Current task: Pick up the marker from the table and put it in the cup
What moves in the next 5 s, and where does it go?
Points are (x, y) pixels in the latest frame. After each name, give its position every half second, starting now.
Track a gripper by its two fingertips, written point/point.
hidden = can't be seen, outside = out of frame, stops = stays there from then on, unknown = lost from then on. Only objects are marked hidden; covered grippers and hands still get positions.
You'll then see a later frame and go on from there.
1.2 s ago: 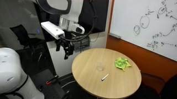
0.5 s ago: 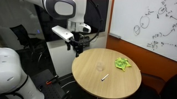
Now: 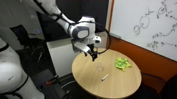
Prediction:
white marker with black cap: (105, 78) (105, 78) (105, 78) (105, 78) (105, 78) (105, 78) (105, 77) (105, 77) (104, 75) (104, 69) (103, 64)
gripper: (93, 60)/(86, 56) (99, 66)/(93, 62) (100, 67)/(94, 62) (105, 72)/(98, 68) (108, 77)/(102, 73) (108, 80)/(104, 76) (106, 80)/(104, 78) (106, 79)/(105, 78) (105, 77)/(104, 77) (105, 73)/(104, 73) (106, 65)/(105, 65)

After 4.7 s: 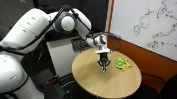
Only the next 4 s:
white marker with black cap: (104, 68) (103, 62) (101, 58) (100, 59) (100, 60) (101, 65) stops
gripper: (105, 71)/(104, 71) (106, 63)/(105, 63) (104, 61)/(103, 61) (101, 61)/(101, 62) (102, 62)/(101, 62) (102, 61)/(100, 62) (102, 56)/(97, 59) (103, 54)/(95, 56) (101, 55)/(93, 54)

